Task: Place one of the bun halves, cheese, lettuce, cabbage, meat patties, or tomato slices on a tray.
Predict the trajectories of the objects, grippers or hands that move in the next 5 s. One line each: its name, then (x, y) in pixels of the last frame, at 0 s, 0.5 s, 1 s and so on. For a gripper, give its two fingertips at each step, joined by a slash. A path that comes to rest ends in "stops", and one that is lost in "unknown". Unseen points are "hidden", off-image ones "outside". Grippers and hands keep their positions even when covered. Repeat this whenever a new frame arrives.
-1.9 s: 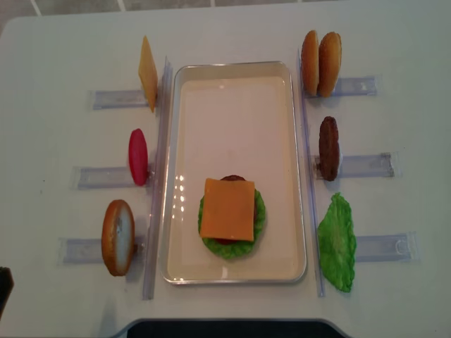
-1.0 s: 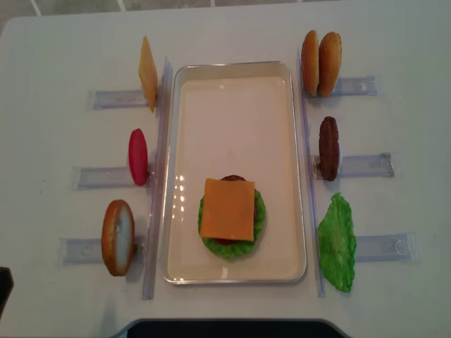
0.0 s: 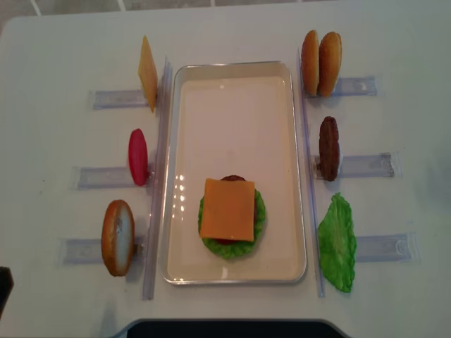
black right gripper: outside outside (397, 19)/(444, 9) (375, 32)/(420, 20) (314, 11)/(359, 0) (297, 36)/(338, 32) (290, 43)/(330, 40) (287, 40)/(327, 38) (283, 39)/(322, 39) (283, 46)/(322, 45) (286, 51)/(324, 48)

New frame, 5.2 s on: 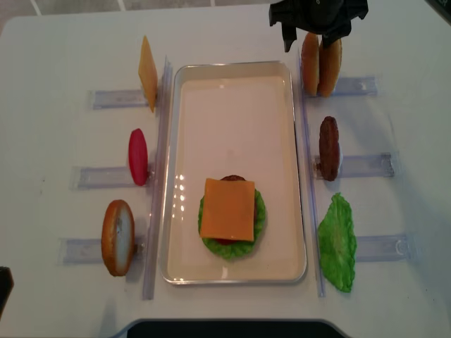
sesame top bun half: (311, 63) (311, 63) (311, 63) (312, 60) (314, 40) (320, 27) (327, 14) (343, 29) (365, 58) (385, 89) (399, 123)
black right gripper: (287, 52)/(325, 49) (289, 58)/(323, 53) (301, 59)/(321, 56) (304, 55)/(322, 52) (307, 33)/(324, 30) (314, 19)/(331, 17) (321, 5)/(338, 4) (337, 20)/(355, 19) (359, 48)/(377, 46) (379, 79)/(397, 76) (394, 113)/(412, 110)

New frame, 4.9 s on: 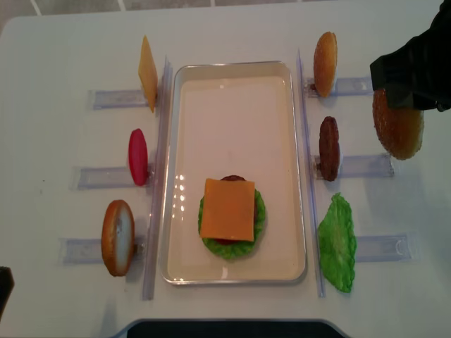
sesame top bun half: (398, 117) (397, 140) (302, 142) (257, 129) (265, 162) (249, 168) (233, 173) (220, 178) (215, 192) (216, 193) (219, 194)
black right gripper: (393, 107)/(411, 104) (392, 132)/(410, 129) (299, 126)/(320, 128) (257, 108)/(279, 112) (263, 145)/(284, 148) (248, 150)/(268, 154) (233, 155)/(251, 159) (221, 160)/(239, 165) (215, 174)/(233, 179) (215, 176)/(233, 180) (218, 178)/(235, 182)

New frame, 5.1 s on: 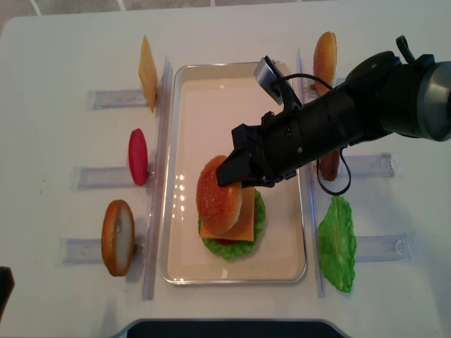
sesame top bun half: (219, 194) (220, 195) (220, 194) (223, 196) (226, 198) (229, 202) (231, 206) stops
black right gripper: (218, 178)/(235, 182) (219, 180)/(236, 183) (219, 179)/(236, 183) (218, 180)/(236, 186) (216, 182)/(235, 189) (217, 190)/(241, 196) (228, 199)/(250, 202) (248, 201)/(265, 198) (296, 135)/(302, 133) (382, 30)/(362, 24) (421, 4)/(409, 0)

